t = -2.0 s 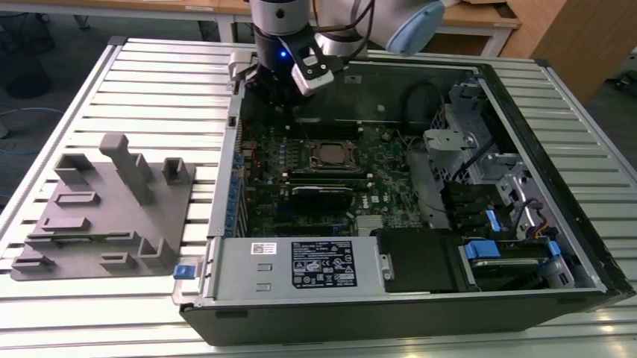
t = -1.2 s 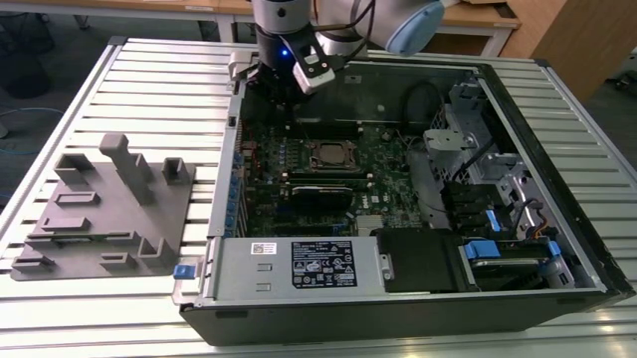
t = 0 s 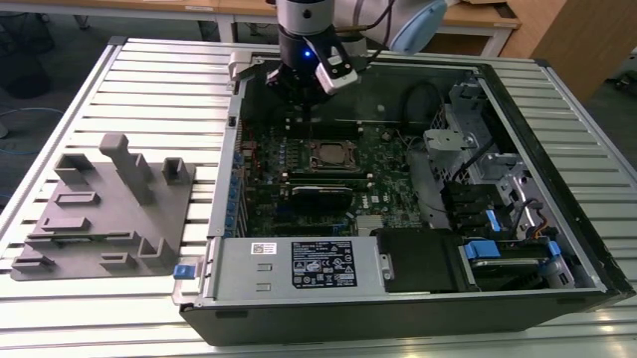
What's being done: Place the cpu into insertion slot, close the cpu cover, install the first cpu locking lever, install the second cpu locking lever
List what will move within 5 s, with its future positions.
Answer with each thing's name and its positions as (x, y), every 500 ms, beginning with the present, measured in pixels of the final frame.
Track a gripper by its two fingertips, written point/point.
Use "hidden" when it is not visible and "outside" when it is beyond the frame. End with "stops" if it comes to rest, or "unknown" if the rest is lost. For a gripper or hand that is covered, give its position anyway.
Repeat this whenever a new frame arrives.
metal cpu locking lever: (311, 129) (321, 131) (327, 132) stops
gripper: (308, 126)/(308, 126) (315, 126)/(315, 126) (321, 126)/(321, 126) (322, 126)/(321, 126) (322, 124)/(321, 124) (321, 123)/(321, 123) (321, 122)/(321, 122) (321, 122)/(321, 122) stops

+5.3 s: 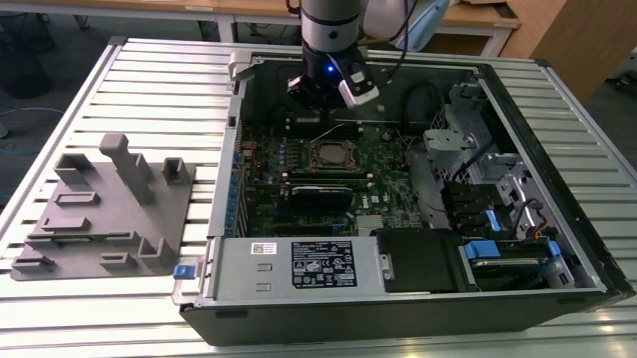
gripper: (324, 127)/(324, 127) (329, 128)/(329, 128) (331, 129)/(331, 129) (331, 131)/(330, 131) (331, 132)/(330, 132) (331, 134)/(330, 134) (331, 135)/(331, 135) stops

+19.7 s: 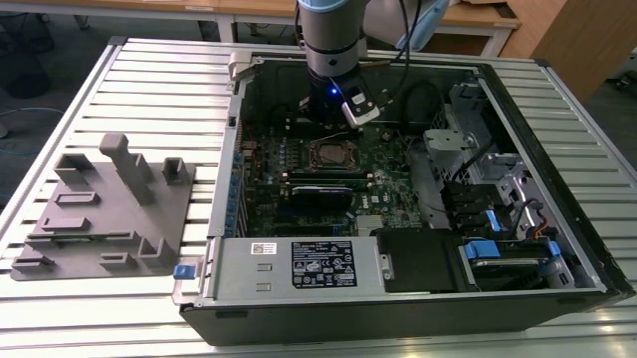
gripper: (336, 140)/(336, 140) (337, 136)/(336, 136) (337, 134)/(337, 134) (337, 132)/(336, 132) (336, 131)/(336, 131) (337, 128)/(337, 128) (337, 126)/(337, 126) (337, 126)/(337, 126) (337, 127)/(337, 127) (336, 129)/(336, 129) (336, 132)/(336, 132)

